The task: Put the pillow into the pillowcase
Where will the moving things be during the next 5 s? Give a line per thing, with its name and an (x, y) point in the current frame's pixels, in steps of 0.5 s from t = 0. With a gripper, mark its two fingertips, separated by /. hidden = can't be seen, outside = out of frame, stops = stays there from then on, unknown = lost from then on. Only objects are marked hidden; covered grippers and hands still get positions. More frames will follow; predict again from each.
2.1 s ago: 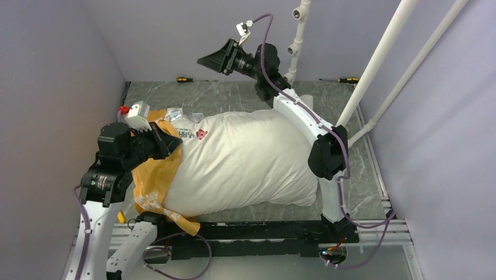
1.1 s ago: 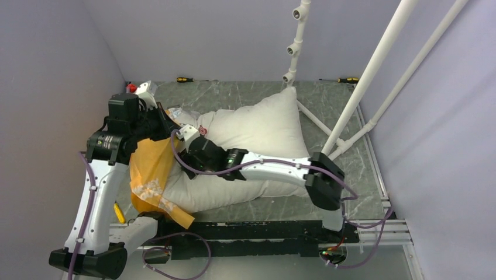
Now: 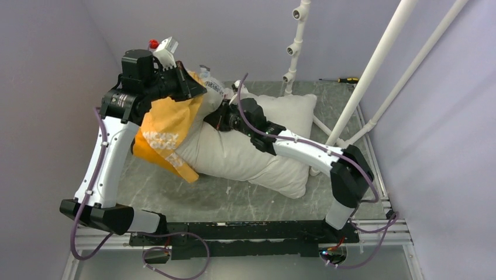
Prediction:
white pillow: (243, 138) (247, 132) (247, 132) (247, 132) (245, 132) (245, 130) (248, 130) (252, 129) stops
orange pillowcase: (167, 128) (183, 105) (181, 107) (178, 110) (173, 119) (175, 117) (178, 117) (183, 113) (184, 112) stops
robot's left gripper: (207, 90)/(207, 90) (163, 130)/(186, 126) (168, 143)/(179, 135) (178, 140)/(178, 140) (184, 172)/(184, 172) (163, 150)/(178, 139) (133, 128)/(147, 112) (157, 141)/(164, 125) (178, 133)/(178, 133) (131, 112)/(131, 112) (153, 97)/(162, 84)
robot's right gripper: (207, 117)/(207, 117) (218, 104)/(219, 104) (217, 105)/(218, 105) (217, 104)/(217, 104) (216, 105)/(216, 105) (219, 102)/(220, 102) (227, 99)/(228, 99) (233, 99)/(233, 100) (235, 98)/(236, 98) (240, 96)/(241, 96) (242, 98)/(242, 98)

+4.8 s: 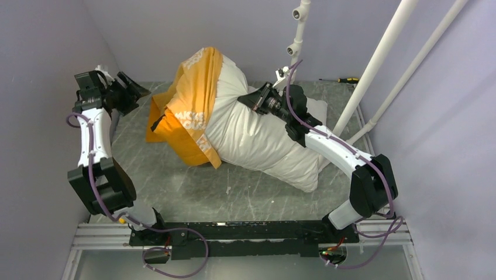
white pillow: (255, 128) (255, 128) (255, 128) (254, 128) (251, 128) (251, 128) (250, 128) (249, 130) (247, 134) (245, 138) (243, 143)
orange pillowcase: (187, 110) (187, 110) (188, 108) (184, 108) (180, 112) (178, 111) (178, 114) (177, 123) (175, 138) (173, 153) (172, 161)
robot's left gripper: (138, 104)/(148, 92) (178, 103)/(184, 94) (162, 97)/(162, 97) (157, 129)/(157, 129) (151, 157)/(162, 150) (151, 99)/(167, 92) (204, 88)/(206, 88) (204, 83)/(204, 83) (229, 99)/(229, 99) (208, 156)/(222, 156) (168, 119)/(193, 114)
robot's right gripper: (241, 97)/(241, 98) (242, 98)/(242, 98) (242, 97)/(243, 97) (243, 95)/(243, 95) (241, 95)/(241, 95) (241, 94)/(242, 95) (240, 96)/(240, 96) (237, 98)/(237, 98) (222, 106)/(222, 106) (211, 125)/(212, 125) (211, 140)/(212, 140)

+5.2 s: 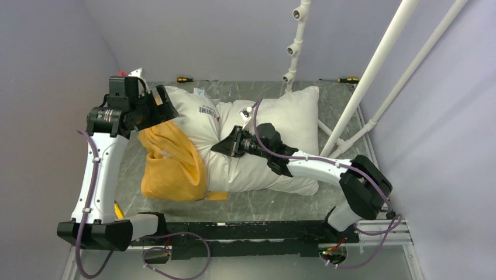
white pillow: (242, 145) (241, 147) (240, 148) (240, 149) (240, 149) (240, 149) (240, 151) (241, 153) stops
orange pillowcase: (172, 163) (173, 165) (172, 168) (171, 170) (171, 169) (167, 168) (161, 165) (159, 163) (160, 166) (158, 169) (157, 170)
robot's left gripper: (155, 122)/(177, 114) (163, 124)/(172, 119) (163, 125)/(163, 125) (150, 127)/(152, 126) (155, 126)/(161, 121) (154, 121)/(154, 121) (149, 95)/(149, 95) (176, 91)/(176, 91) (194, 112)/(194, 112) (192, 114)/(192, 114) (188, 112)/(188, 112)
robot's right gripper: (213, 148)/(213, 148) (215, 155)/(216, 155) (216, 154)/(216, 154) (217, 156)/(217, 156) (217, 156)/(218, 156) (217, 156)/(218, 156) (218, 164)/(218, 164) (213, 167)/(213, 167) (214, 173)/(219, 168) (220, 145)/(234, 130) (185, 130)/(192, 123)

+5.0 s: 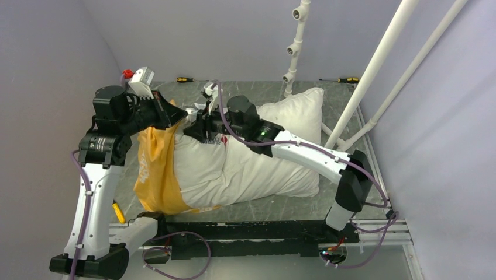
white pillow: (241, 155) (234, 157) (232, 157) (231, 157) (231, 158) (231, 157) (234, 156) (240, 153) (244, 149) (248, 145) (248, 146)
orange pillowcase: (157, 170) (147, 173) (144, 171) (144, 169) (144, 169) (145, 167) (149, 167) (153, 164) (155, 156) (162, 151) (170, 154)
robot's left gripper: (187, 113)/(187, 113) (193, 106)/(193, 106) (161, 109)/(178, 105) (119, 140)/(143, 128) (124, 149)/(141, 135) (136, 139)/(136, 139) (158, 112)/(158, 112) (187, 115)/(187, 115) (193, 104)/(193, 104) (218, 107)/(218, 107) (234, 105)/(234, 105)
robot's right gripper: (185, 132)/(190, 126) (170, 141)/(172, 139) (166, 143)/(168, 143) (168, 144)/(169, 143) (168, 145)/(170, 145) (168, 146)/(169, 145) (168, 147)/(169, 146) (168, 141)/(170, 141) (171, 119)/(173, 119) (177, 118)/(180, 119) (189, 109)/(197, 113)

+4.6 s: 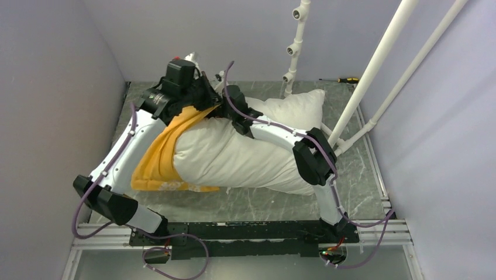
orange pillowcase: (165, 150) (172, 155) (170, 156) (168, 156) (166, 155) (165, 155) (166, 155) (165, 155) (171, 143) (172, 139) (170, 139)
robot's left gripper: (226, 102)/(226, 102) (226, 109)/(226, 109) (216, 112)/(216, 112) (209, 106)/(209, 106) (209, 108)/(209, 108) (205, 108)/(205, 108) (206, 107)/(206, 107) (202, 108)/(208, 104) (177, 113)/(195, 111) (193, 116)/(208, 115) (200, 113)/(200, 113)
robot's right gripper: (183, 111)/(186, 111) (191, 117)/(202, 121) (212, 125)/(227, 126) (214, 141)/(226, 137) (185, 145)/(191, 143) (189, 143)/(196, 140) (183, 127)/(189, 123) (180, 136)/(180, 136) (202, 102)/(202, 102) (199, 96)/(199, 96) (209, 104)/(218, 109)

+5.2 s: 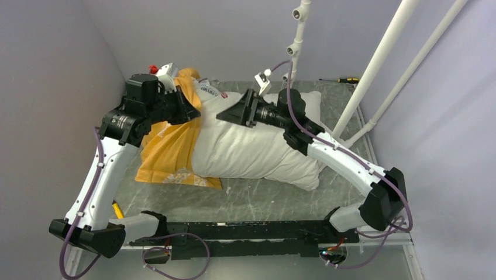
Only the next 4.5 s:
white pillow: (245, 138) (244, 139) (244, 141) (243, 144) (243, 145) (243, 145) (243, 146) (244, 148) stops
orange pillowcase: (170, 138) (172, 143) (175, 155) (177, 169) (177, 168) (178, 168) (179, 168) (182, 166) (184, 164) (182, 160)
robot's left gripper: (200, 114)/(200, 114) (211, 110)/(211, 110) (207, 134)/(207, 134) (201, 135)/(201, 135) (205, 145)/(205, 145) (206, 147)/(206, 147) (187, 129)/(204, 134) (178, 98)/(199, 96) (163, 116)/(186, 112) (190, 104)/(190, 104)
robot's right gripper: (216, 115)/(223, 118) (170, 140)/(177, 142) (201, 149)/(215, 149) (219, 138)/(233, 138) (196, 113)/(204, 114) (176, 135)/(178, 137) (198, 120)/(199, 121) (210, 145)/(210, 144) stops

